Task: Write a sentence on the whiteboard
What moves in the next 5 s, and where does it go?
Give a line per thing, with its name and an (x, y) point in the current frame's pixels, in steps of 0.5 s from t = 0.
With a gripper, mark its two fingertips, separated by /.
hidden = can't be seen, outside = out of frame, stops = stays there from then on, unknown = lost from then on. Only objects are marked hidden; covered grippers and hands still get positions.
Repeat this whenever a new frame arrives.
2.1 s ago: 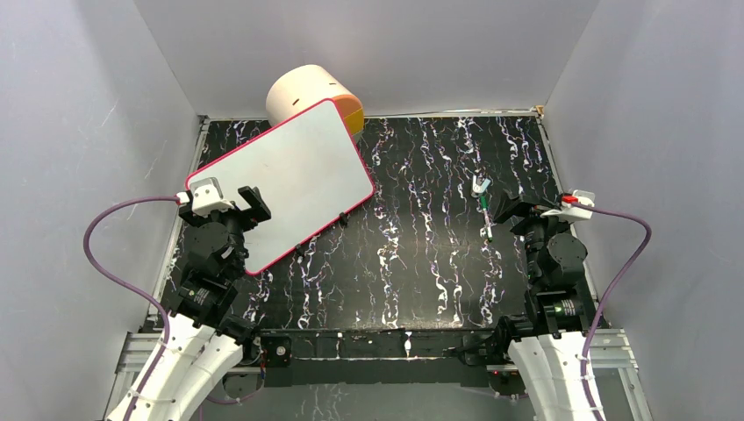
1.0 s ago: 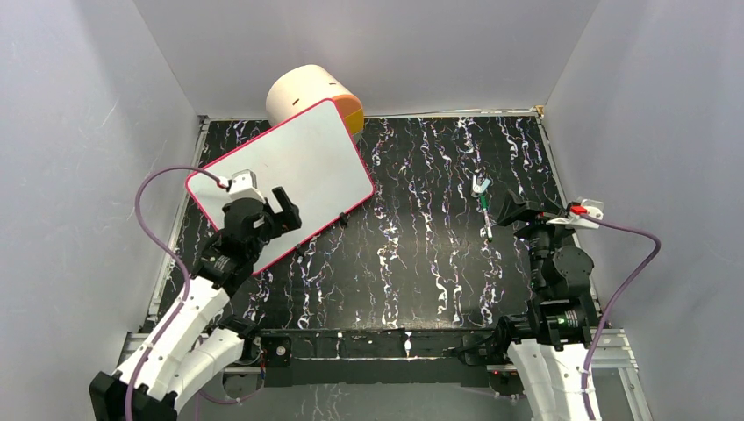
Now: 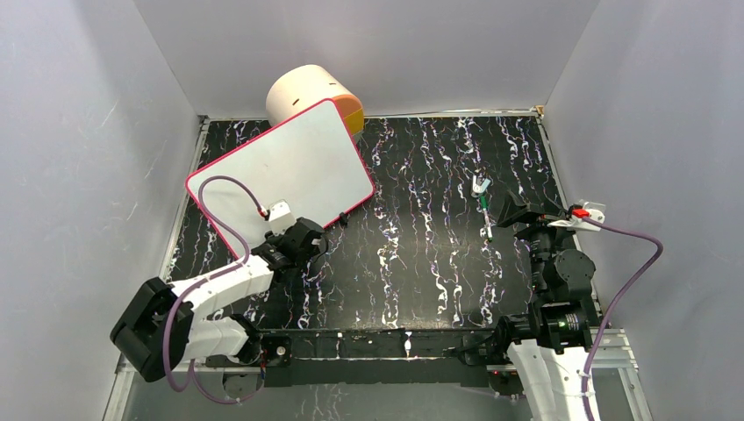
pink-framed whiteboard: (286, 185) (287, 185) (291, 185) (313, 183) (334, 182) (350, 182) (360, 187) (369, 194) stops
robot's left gripper: (292, 247)/(307, 240) (296, 250)/(304, 246) (300, 251)/(305, 248) (315, 254)/(321, 253) (335, 250)/(341, 249) (342, 249)/(348, 249) (349, 254)/(355, 254) (349, 260)/(356, 260) (336, 248)/(366, 249) (309, 207)/(346, 212) (271, 192)/(310, 194)
robot's right gripper: (509, 190)/(546, 197) (509, 190)/(546, 197) (509, 191)/(546, 199) (510, 192)/(546, 199) (509, 192)/(545, 199) (509, 192)/(545, 199) (508, 192)/(544, 199) (504, 192)/(539, 200) (497, 195)/(530, 205) (485, 201)/(518, 212) (486, 213)/(513, 224)

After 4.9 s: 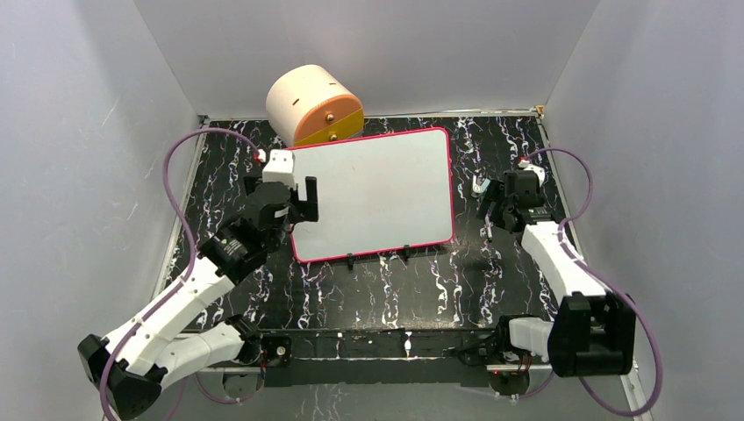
white marker pen: (487, 220) (487, 220) (486, 220) (480, 213) (460, 203) (423, 209) (388, 223) (376, 226) (373, 223) (370, 222) (367, 218)
green marker cap: (484, 201) hidden hidden hidden (457, 182) (412, 185) (371, 202) (359, 208) (356, 206) (350, 209) (344, 206)
robot's left gripper: (275, 190)/(313, 192) (259, 191)/(297, 190) (259, 190)/(297, 189) (269, 190)/(306, 191) (299, 192)/(331, 191) (326, 194)/(350, 189) (348, 193)/(366, 184) (354, 202)/(364, 196) (358, 201)/(360, 200) (351, 204)/(353, 203) (346, 201)/(347, 199)
robot's right gripper: (485, 212)/(514, 223) (482, 215)/(497, 221) (484, 216)/(486, 217) (486, 209)/(488, 210) (461, 197)/(463, 197) (418, 205)/(420, 204) (383, 218)/(385, 217) (371, 223)/(373, 221) (367, 219)/(369, 217) (365, 221)/(374, 213) (378, 213)/(393, 202)

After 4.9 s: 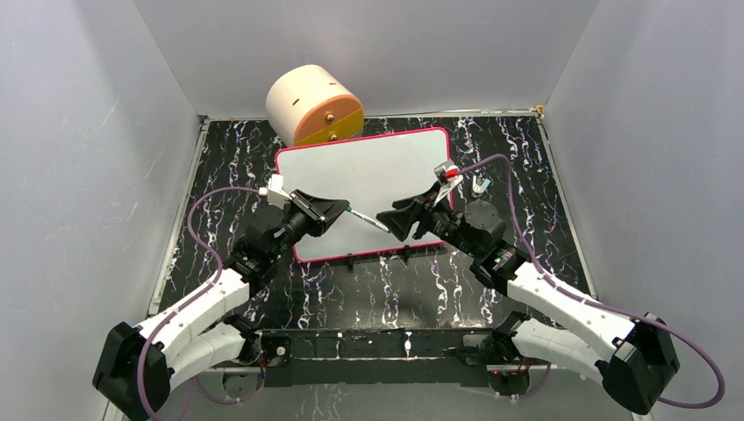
white marker pen: (367, 219) (367, 212) (367, 206) (368, 204) (369, 204) (373, 207) (381, 208) (399, 209) (411, 210) stops
green marker cap: (344, 207) (343, 202) (342, 196) (343, 195) (343, 195) (345, 198) (332, 192) (325, 176) hidden hidden hidden
robot's left gripper: (346, 202)/(347, 200) (344, 194)/(344, 192) (343, 191)/(343, 189) (345, 190)/(344, 188) (345, 191)/(345, 189) (347, 192)/(347, 190) (333, 186)/(333, 184) (324, 170)/(325, 169) (277, 164)/(280, 162) (240, 186)/(242, 184) (248, 217)/(251, 215)
robot's right gripper: (377, 213)/(392, 202) (374, 215)/(385, 208) (371, 210)/(377, 205) (369, 205)/(374, 202) (371, 202)/(371, 202) (375, 203)/(376, 202) (389, 207)/(390, 206) (406, 208)/(407, 208) (416, 210)/(417, 209) stops

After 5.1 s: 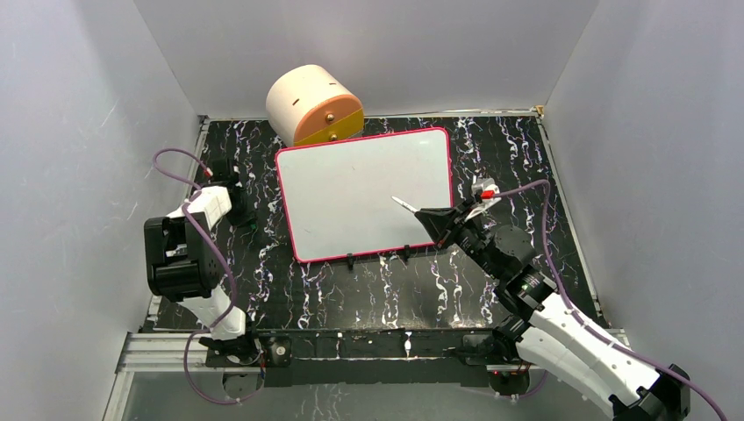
robot's left gripper: (249, 222)/(252, 220) (243, 222)/(256, 214) (232, 199)/(257, 186) (236, 193)/(268, 179) (256, 178)/(284, 167) (277, 181)/(301, 171) (290, 194)/(311, 186) (305, 205)/(325, 198) (312, 215)/(334, 212) (299, 192)/(321, 191) (312, 188)/(323, 189)

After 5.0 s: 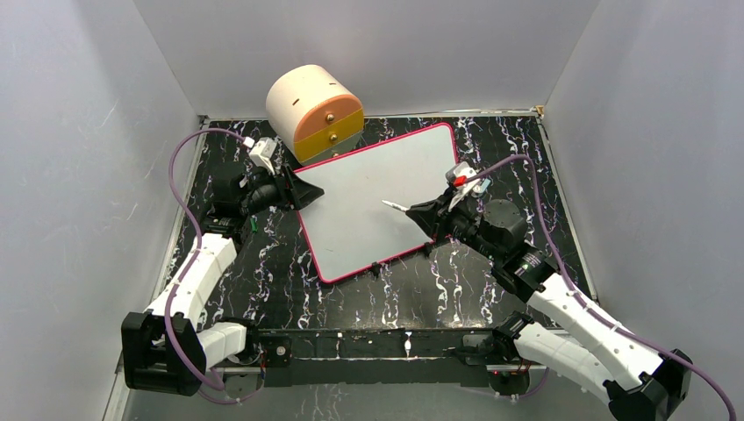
white marker pen: (407, 210) (401, 209) (386, 209) (375, 216) (357, 228) (348, 223) (342, 218) (338, 217) (333, 217) stops
robot's left gripper: (312, 188)/(323, 189) (316, 190)/(320, 191) (320, 200)/(321, 201) (319, 207)/(321, 208) stops
robot's right gripper: (408, 208)/(410, 207) (402, 207)/(404, 206) (386, 206)/(388, 204) (374, 213)/(375, 212) (356, 224)/(357, 222) (346, 222)/(347, 220) (338, 216)/(339, 214) (336, 215)/(338, 213) (337, 216)/(338, 214) (342, 222)/(343, 220) (344, 224)/(345, 222)

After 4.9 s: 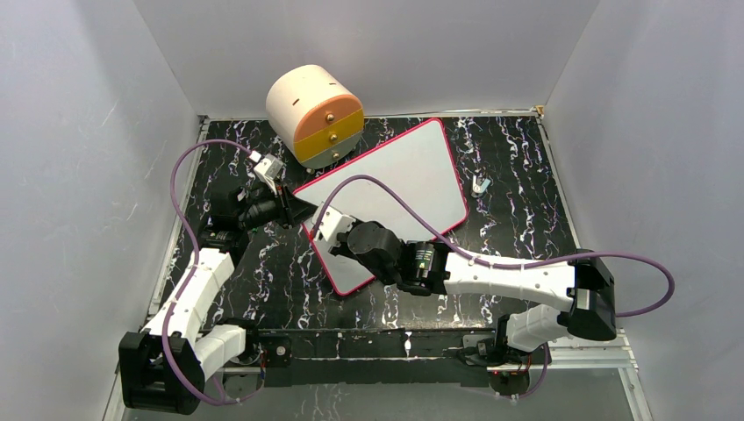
white marker pen: (331, 221) (332, 220) (334, 215) (334, 216) (334, 216) (334, 216) (336, 217) (337, 217) (338, 218) (340, 215) (343, 208)
robot's right gripper: (344, 224)/(345, 222) (342, 218)/(344, 216) (342, 211)/(344, 209) (342, 212)/(344, 210) (343, 213)/(344, 211) (344, 214)/(345, 212) (348, 217)/(349, 215) (350, 219)/(351, 217) (351, 219)/(352, 217) (350, 212)/(351, 210) (350, 205)/(351, 203)

